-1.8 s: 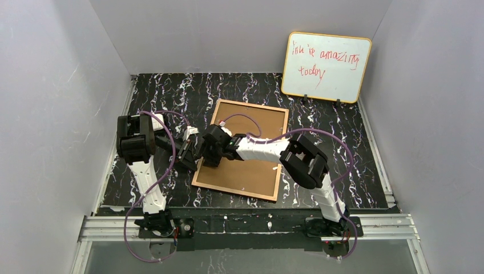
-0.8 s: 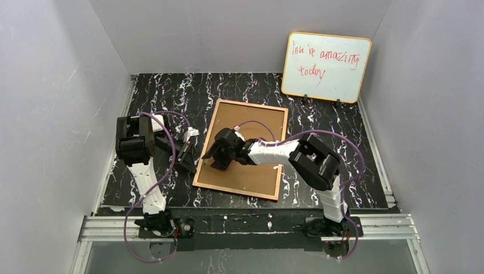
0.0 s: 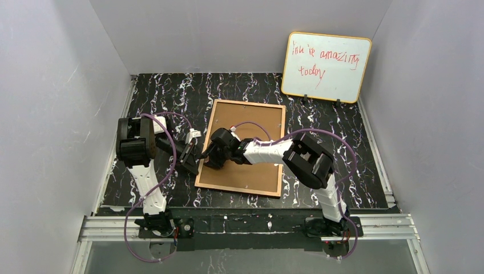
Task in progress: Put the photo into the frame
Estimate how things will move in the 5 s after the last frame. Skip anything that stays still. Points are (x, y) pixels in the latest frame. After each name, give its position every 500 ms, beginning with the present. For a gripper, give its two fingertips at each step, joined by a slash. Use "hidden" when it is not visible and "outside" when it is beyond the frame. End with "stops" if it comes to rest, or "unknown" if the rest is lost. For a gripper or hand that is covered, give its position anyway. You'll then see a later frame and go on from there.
left gripper: (195, 174)/(199, 170) (196, 175)/(200, 171) (196, 175)/(200, 171) (196, 175)/(200, 171) (196, 175)/(200, 171) (191, 154)/(195, 150) (195, 147)/(199, 143) (201, 144)/(205, 141) stops
right gripper: (200, 157)/(208, 165) (202, 160)/(212, 168) (200, 159)/(208, 166) (198, 160)/(207, 166) (197, 160)/(206, 165) (213, 134)/(223, 142) (215, 121)/(224, 129) (213, 117)/(220, 123) (211, 115)/(217, 121) (210, 116)/(216, 121) (235, 105)/(245, 113)

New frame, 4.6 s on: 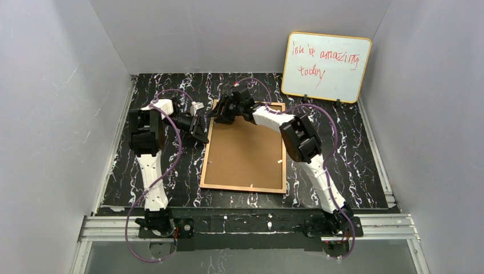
left gripper: (205, 143)/(208, 140) (204, 144)/(207, 141) (205, 145)/(208, 142) (205, 145)/(208, 142) (205, 145)/(208, 142) (203, 145)/(206, 142) (195, 145)/(199, 141) (183, 146)/(188, 141) (170, 152)/(175, 147) stops
right gripper: (209, 116)/(216, 121) (239, 104)/(249, 112) (238, 105)/(247, 113) (239, 103)/(246, 109) (241, 102)/(246, 108) (240, 102)/(246, 107) (233, 106)/(242, 109) (209, 159)/(217, 156) (203, 147)/(210, 146) stops

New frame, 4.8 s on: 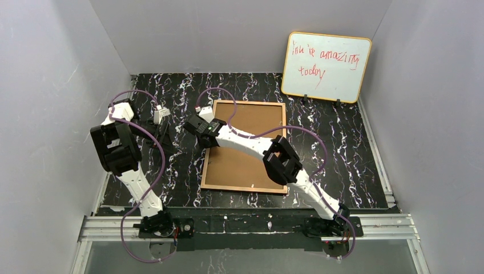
picture frame with photo: (247, 145) (248, 146) (250, 149) (249, 151) (240, 148) (223, 138) (216, 126) (221, 122) (228, 119) (235, 117) (243, 117)
left gripper: (170, 154)/(175, 150) (170, 154)/(175, 150) (170, 154)/(175, 150) (170, 154)/(175, 150) (167, 150)/(172, 145) (162, 142)/(167, 138) (167, 134)/(173, 130) (192, 107)/(197, 102) (213, 93)/(217, 87) (223, 94)/(229, 88) (223, 103)/(227, 98)
right gripper: (203, 148)/(210, 146) (205, 152)/(212, 150) (207, 157)/(215, 154) (208, 161)/(216, 158) (199, 156)/(207, 153) (189, 135)/(197, 134) (193, 109)/(201, 113) (207, 98)/(214, 104) (218, 92)/(227, 99) (228, 93)/(240, 99) (244, 102)/(256, 106)

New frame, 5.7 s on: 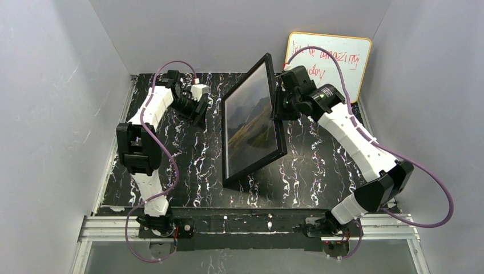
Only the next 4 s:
picture frame with photo: (251, 123) (238, 136) (231, 142) stops
left gripper: (201, 129)/(206, 125) (194, 143)/(198, 139) (188, 148)/(193, 143) (187, 147)/(191, 142) (182, 146)/(188, 142) (185, 141)/(187, 125) (184, 149)/(182, 131) (185, 148)/(179, 130) (191, 159)/(188, 141)
right gripper: (272, 117)/(279, 119) (265, 140)/(272, 142) (260, 150)/(268, 153) (258, 153)/(268, 156) (259, 150)/(273, 155) (288, 135)/(304, 141) (311, 147)/(333, 154) (311, 148)/(330, 155) (306, 158)/(324, 163)

